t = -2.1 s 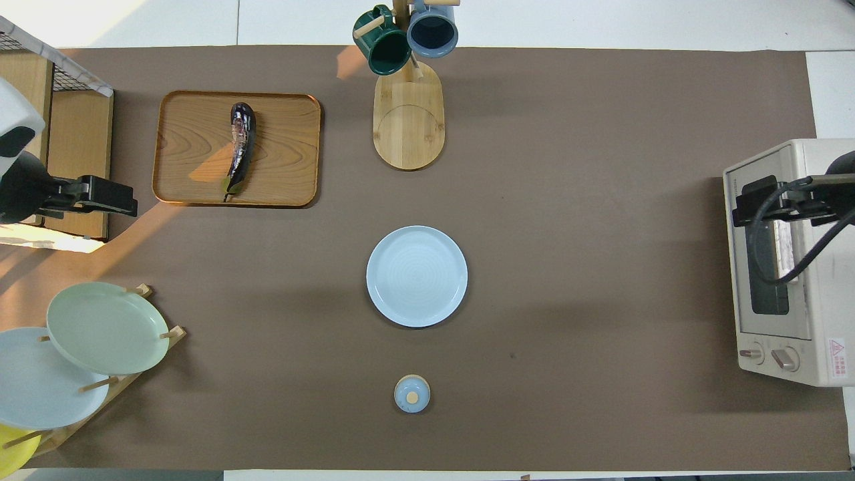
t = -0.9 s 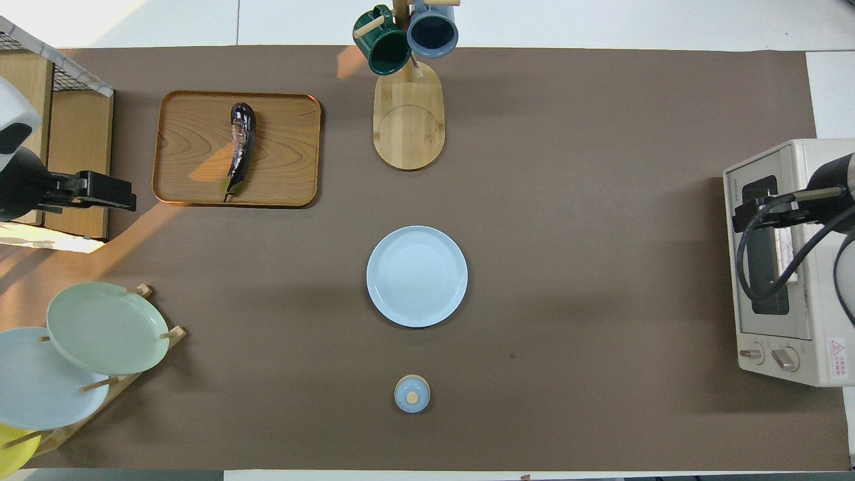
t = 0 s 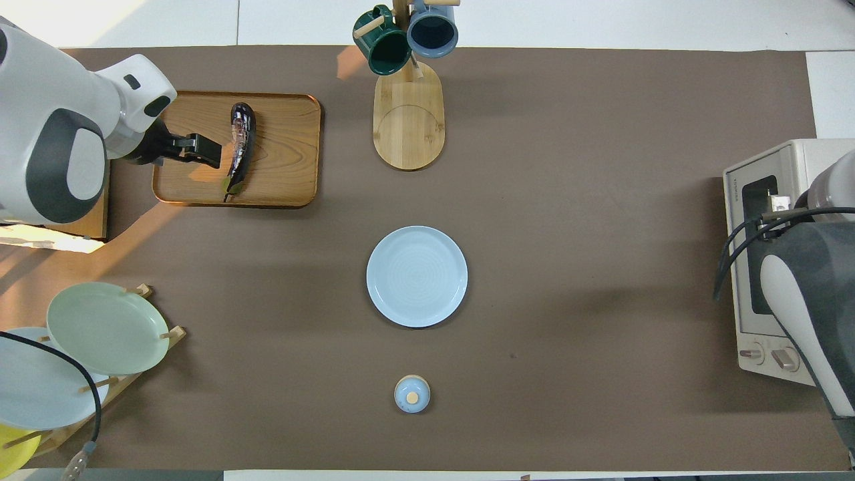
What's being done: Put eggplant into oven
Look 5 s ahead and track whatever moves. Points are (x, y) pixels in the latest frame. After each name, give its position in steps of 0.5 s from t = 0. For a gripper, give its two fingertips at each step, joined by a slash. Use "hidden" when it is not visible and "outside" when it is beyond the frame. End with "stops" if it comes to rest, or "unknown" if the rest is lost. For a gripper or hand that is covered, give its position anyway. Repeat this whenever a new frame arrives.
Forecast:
dark purple eggplant: (240, 148) (240, 148) (240, 148) (240, 148) (241, 148) (242, 148) (237, 147) (303, 182) (401, 258) (414, 273) (418, 270)
toaster oven door with glass window: (767, 244) (767, 244) (767, 244) (762, 244) (736, 245) (706, 248) (697, 250) stops
robot's left gripper: (213, 159)/(160, 157) (245, 161)/(199, 153) (258, 155)/(214, 147) (259, 155)/(215, 144) (256, 155)/(223, 146) (248, 153)/(236, 150) (243, 151)/(229, 148) (315, 187)/(298, 187) (408, 249)/(393, 252) (421, 267)/(406, 270) (422, 264)/(404, 268)
robot's right gripper: (788, 236)/(788, 236) (802, 236)/(801, 236) (797, 238)/(796, 238) (788, 239)/(787, 239) (734, 240)/(733, 240) (665, 235)/(664, 235) (650, 238)/(650, 238) (637, 247)/(637, 247) (605, 238)/(590, 239) (620, 227)/(571, 231) (622, 222)/(572, 227)

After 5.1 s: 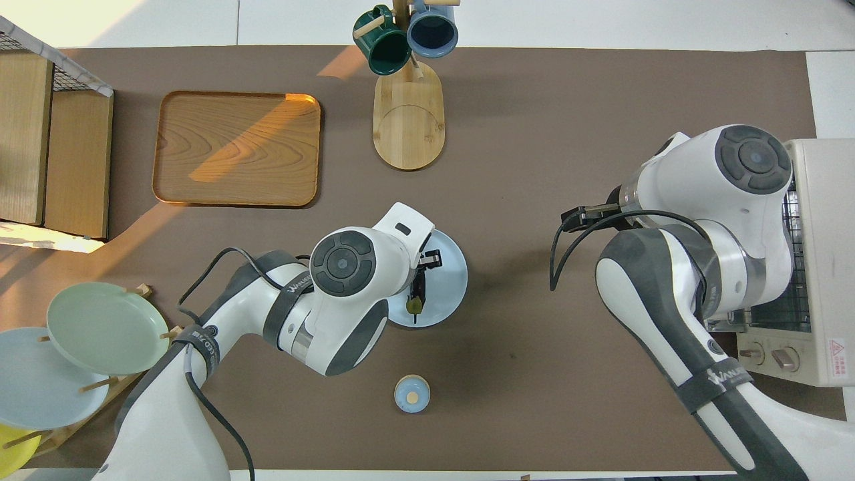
dark purple eggplant: (418, 270) (425, 269) hidden (429, 270) (442, 265) (456, 259) (470, 254) (596, 240) hidden hidden (769, 238)
light blue plate: (417, 277) (417, 277) (417, 277) (417, 277) (430, 273) (444, 269) (458, 265) (580, 248) hidden hidden (759, 249)
robot's left gripper: (422, 261)/(398, 266) (369, 217)/(318, 227) (270, 180)/(218, 188) (181, 179)/(121, 182) (150, 199)/(86, 201) (155, 226)/(89, 226) (152, 233)/(84, 232) (150, 232)/(82, 231) stops
robot's right gripper: (624, 220)/(572, 225) (614, 216)/(562, 223) (487, 237)/(432, 242) (387, 256)/(337, 259) (383, 268)/(347, 273) (382, 280)/(374, 281) (409, 271)/(408, 271) (519, 243)/(517, 244) (666, 259)/(664, 260) (713, 262)/(712, 263) (714, 264)/(708, 265)

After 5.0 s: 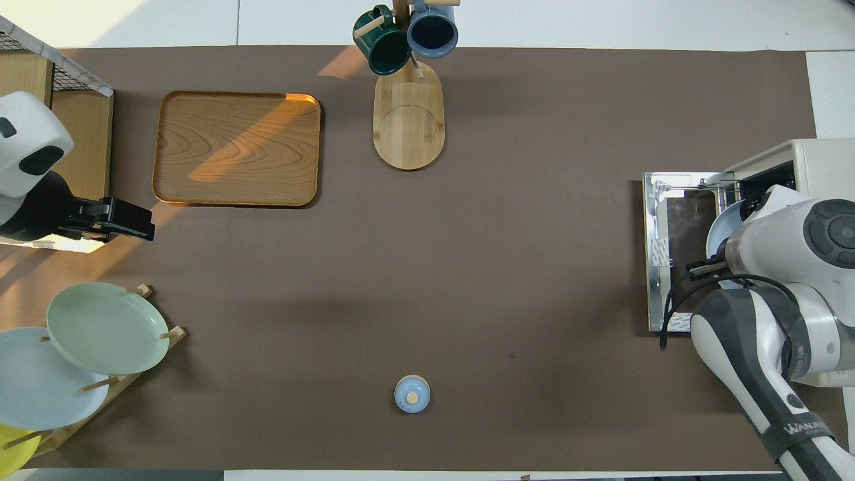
dark purple eggplant: (769, 238) (770, 238) (777, 239) (778, 239) (778, 239) (778, 239) (793, 235) hidden hidden hidden hidden
light blue plate: (759, 249) (760, 249) (765, 251) (765, 251) (765, 251) (765, 251) (782, 250) hidden hidden (804, 250) (804, 250)
toaster oven door with glass window: (692, 251) (692, 251) (692, 251) (692, 251) (692, 251) (693, 251) (702, 247) (745, 245) (758, 244) (767, 244) (767, 244)
robot's right gripper: (715, 264)/(708, 266) (726, 254)/(704, 261) (616, 248)/(616, 248) (625, 255)/(624, 255) (635, 260)/(634, 260) (640, 261)/(640, 261) (668, 245)/(668, 245) (753, 232)/(752, 233) (790, 244)/(771, 249) (803, 212)/(737, 227) (782, 212)/(714, 224)

